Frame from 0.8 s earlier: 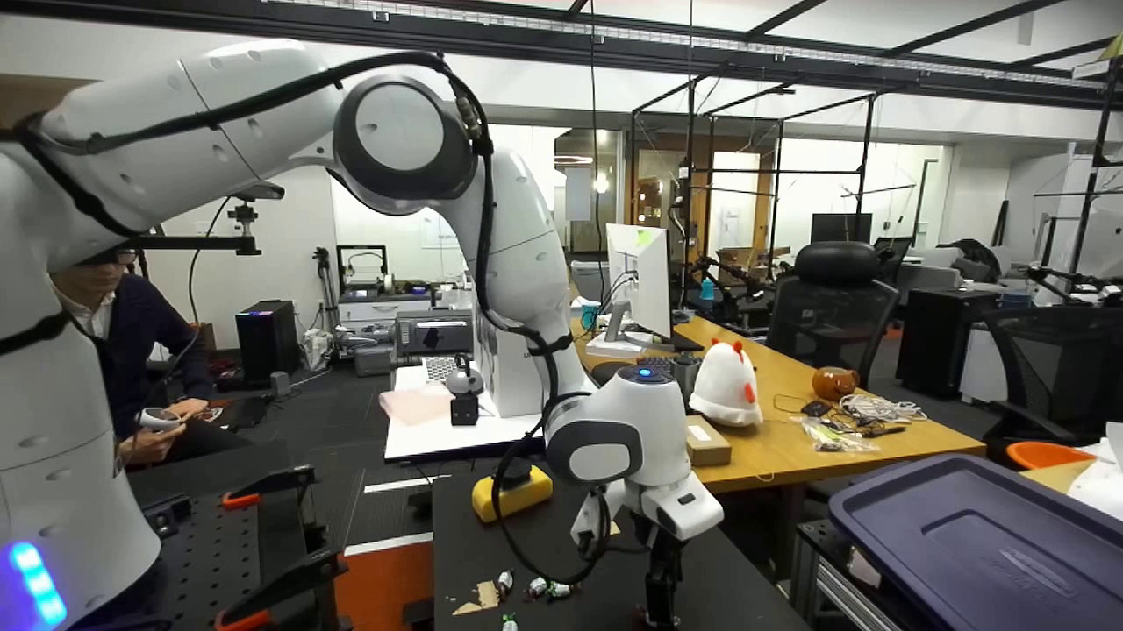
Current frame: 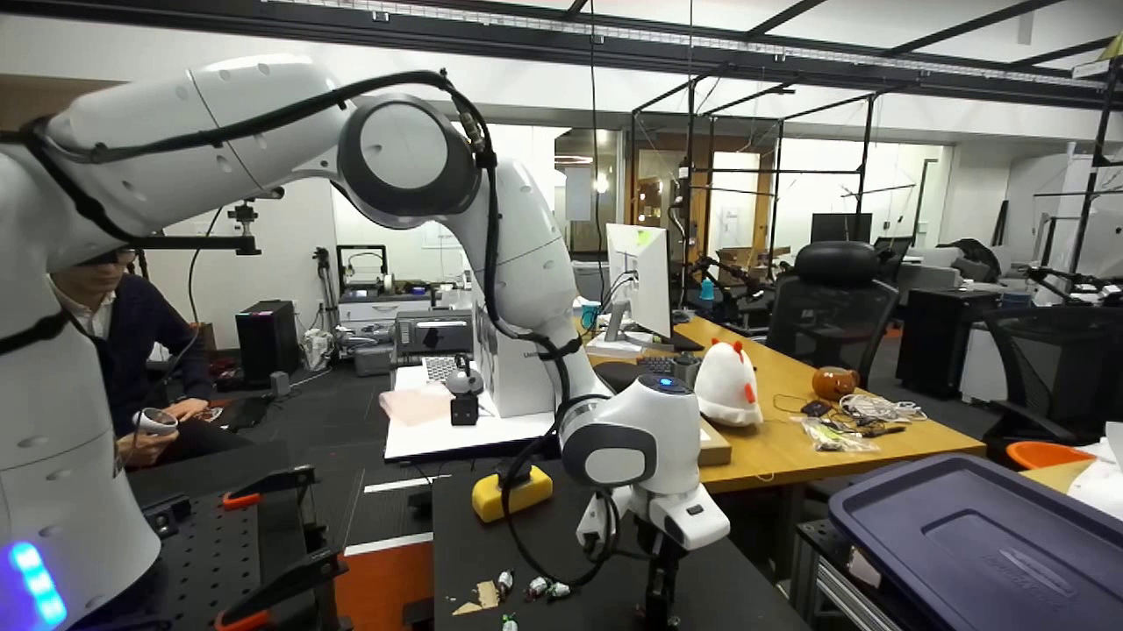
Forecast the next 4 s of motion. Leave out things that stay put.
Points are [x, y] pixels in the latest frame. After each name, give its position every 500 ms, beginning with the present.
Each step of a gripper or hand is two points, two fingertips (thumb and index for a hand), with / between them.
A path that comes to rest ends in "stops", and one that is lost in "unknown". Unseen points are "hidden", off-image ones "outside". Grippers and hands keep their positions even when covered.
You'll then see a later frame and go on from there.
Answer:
hand on the left: [149, 419]/[177, 431] [129, 404]/[150, 419] [108, 379]/[124, 396] [107, 389]/[120, 406] [115, 395]/[133, 411] [111, 386]/[129, 402] outside [63, 314]/[95, 326] [68, 312]/[99, 325]
gripper: outside/[668, 601] outside outside outside outside outside outside/[756, 625] [673, 607]/[702, 546] [632, 554]/[643, 491]

